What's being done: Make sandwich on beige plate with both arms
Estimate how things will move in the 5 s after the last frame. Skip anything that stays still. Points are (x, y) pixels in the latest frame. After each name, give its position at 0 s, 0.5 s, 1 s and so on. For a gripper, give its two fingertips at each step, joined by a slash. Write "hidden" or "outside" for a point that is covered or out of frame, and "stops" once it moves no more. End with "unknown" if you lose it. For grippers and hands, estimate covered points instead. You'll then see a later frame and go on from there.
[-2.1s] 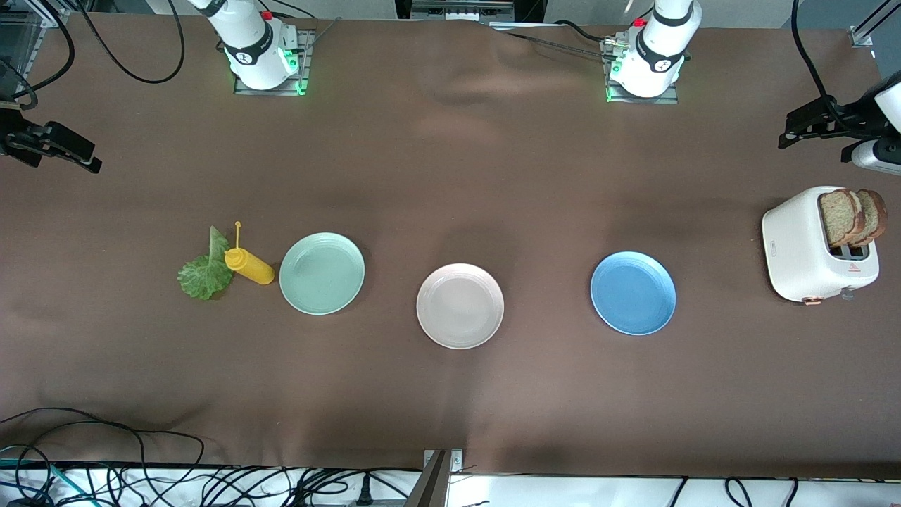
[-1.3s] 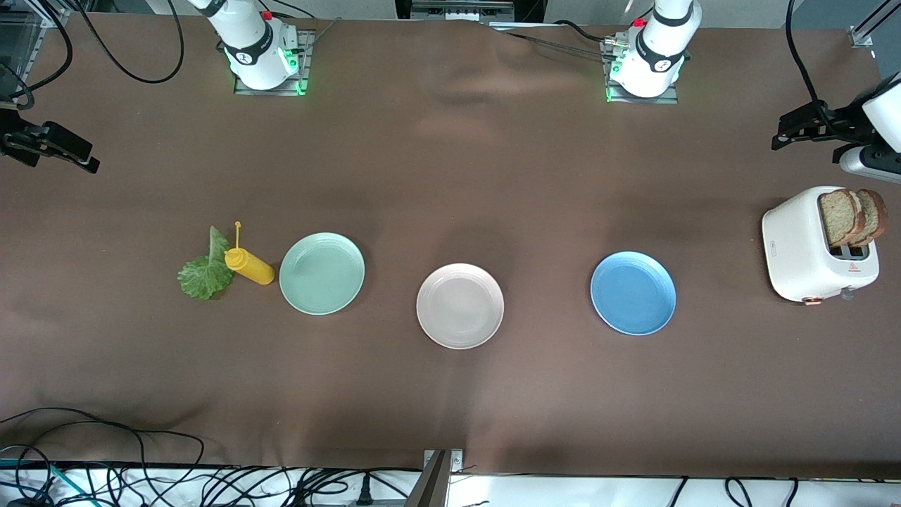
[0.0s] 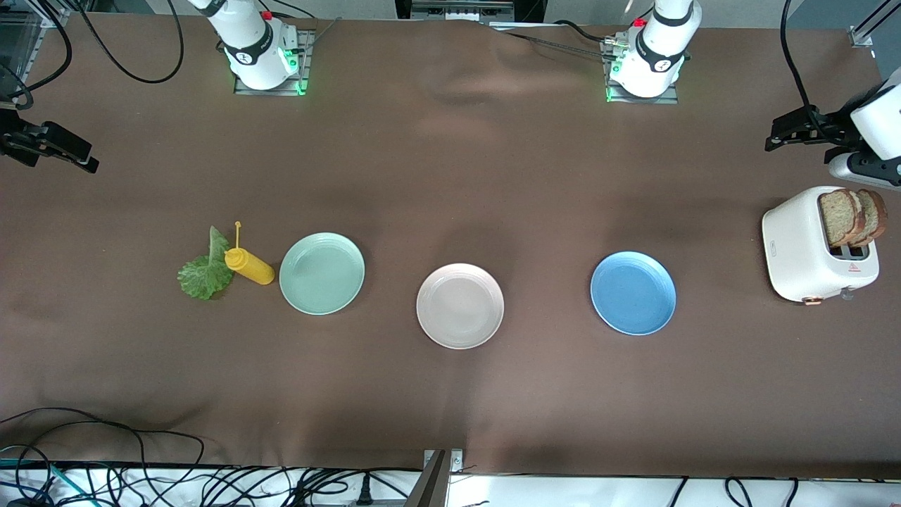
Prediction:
robot's left gripper: (769, 145)/(824, 157) (767, 145)/(821, 157) (767, 146)/(821, 157) (767, 146)/(821, 157) (767, 146)/(821, 157) (766, 146)/(820, 157) (765, 146)/(819, 157) (765, 146)/(819, 157) (795, 157)/(850, 163) (825, 175)/(875, 175) (830, 195)/(876, 195)

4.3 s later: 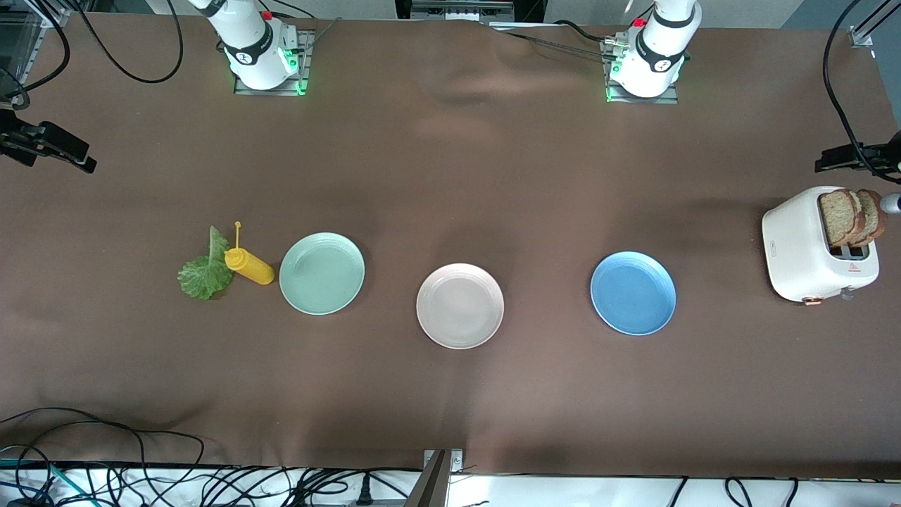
bread slice: (839, 220) (839, 220) (839, 220) (839, 220) (839, 220) (839, 219) (836, 218) (834, 216) (778, 231) (707, 251) (623, 290)
robot's left gripper: (817, 165)/(871, 168) (828, 187)/(878, 186) (828, 199)/(871, 199) (822, 205)/(864, 206) (826, 207)/(859, 208) (844, 210)/(850, 210) (860, 201)/(864, 202) (864, 196)/(868, 197) (818, 206)/(821, 207) (732, 235)/(734, 236) (649, 275)/(651, 275)

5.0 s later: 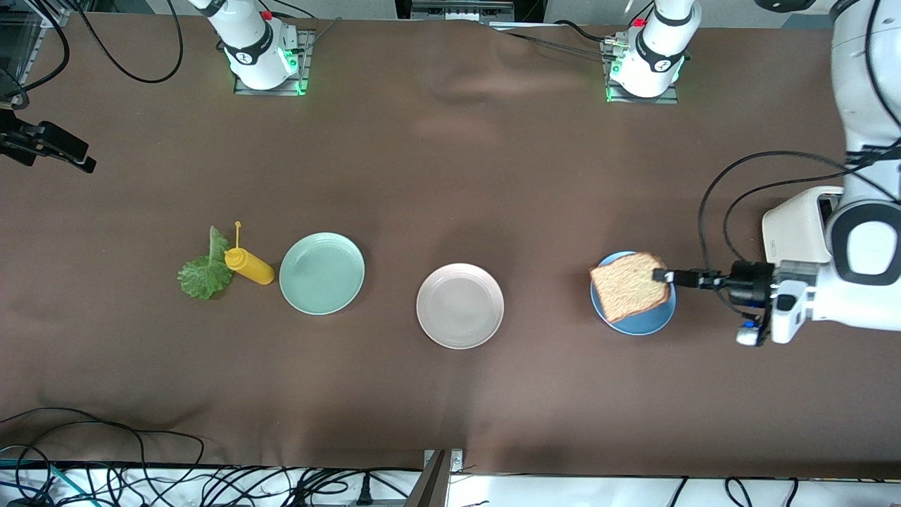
bread slice: (629, 287) (551, 317) (511, 314) (482, 312) (469, 311) (461, 310) (463, 310) (473, 313) stops
robot's left gripper: (656, 272)/(657, 272) (570, 304)/(571, 303) (533, 303)/(534, 302) (493, 299)/(494, 299) (483, 298)/(484, 298) (475, 299)/(476, 298) (474, 302)/(479, 298) (502, 319)/(516, 309) (541, 323)/(561, 314) (605, 310)/(632, 305) (658, 266)/(699, 268)
robot's right gripper: (34, 161)/(90, 167) (34, 161)/(90, 167) (34, 161)/(90, 167) (34, 161)/(90, 167) (34, 161)/(90, 167) (34, 161)/(90, 167) (34, 161)/(90, 167) (35, 161)/(90, 167) (36, 162)/(91, 169) (53, 179)/(106, 185) (92, 207)/(139, 213)

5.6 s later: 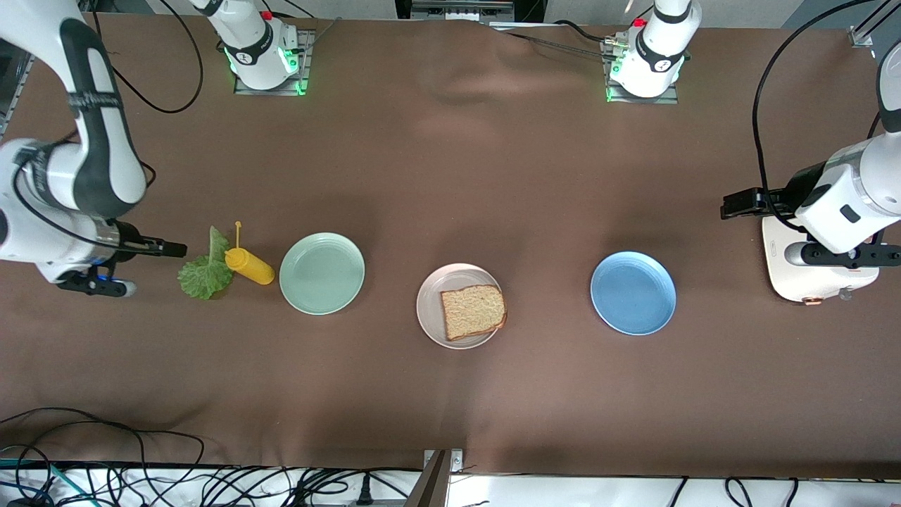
green lettuce leaf: (207, 270) (207, 270) (206, 270) (201, 269) (178, 273) (168, 275) stops
robot's left gripper: (724, 212)/(777, 214) (719, 193)/(772, 194) (715, 178)/(768, 179) stops
robot's right gripper: (140, 244)/(180, 250) (177, 251)/(214, 256) (201, 248)/(223, 250) (206, 247)/(208, 247) (182, 248)/(183, 248) (170, 249)/(172, 249) stops

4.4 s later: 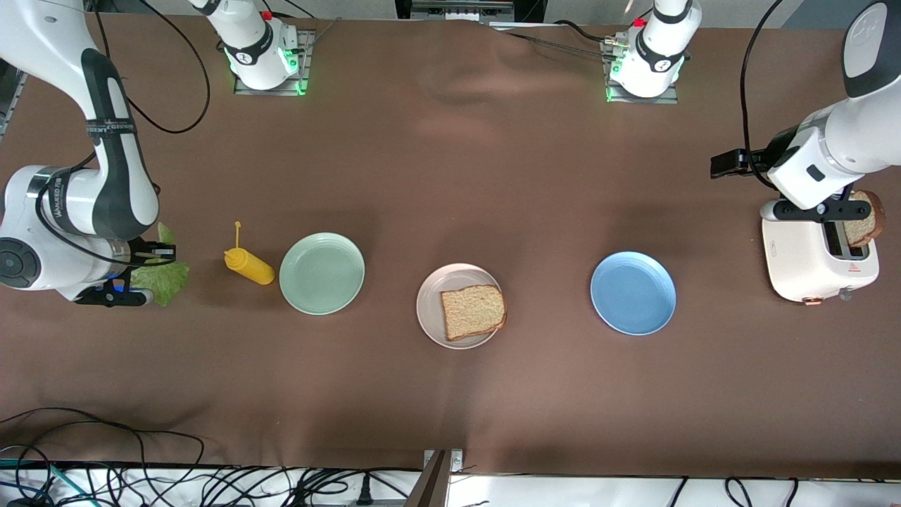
green lettuce leaf: (160, 273) (161, 274) (156, 267) (202, 265) (311, 281) (405, 302) (450, 311) (458, 310) (466, 308) stops
robot's right gripper: (163, 247)/(165, 247) (163, 247)/(165, 247) (155, 244)/(157, 244) (180, 222)/(182, 222) (314, 255)/(316, 255) (411, 275)/(412, 275) (456, 289)/(458, 288) (465, 289)/(473, 286) (447, 295)/(481, 280) (406, 291)/(444, 275) (347, 270)/(391, 252)

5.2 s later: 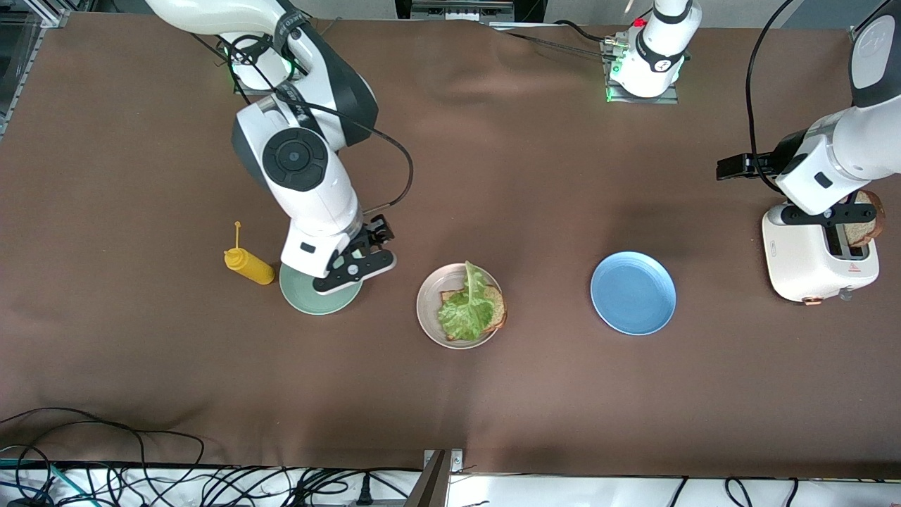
robot's right gripper: (331, 266)/(376, 248) (305, 254)/(352, 239) (300, 247)/(348, 232) (281, 243)/(329, 227) (185, 222)/(232, 199) (143, 238)/(179, 208) (139, 251)/(168, 216) (135, 254)/(164, 219) (138, 255)/(167, 221) (136, 260)/(166, 225) (139, 265)/(168, 230)

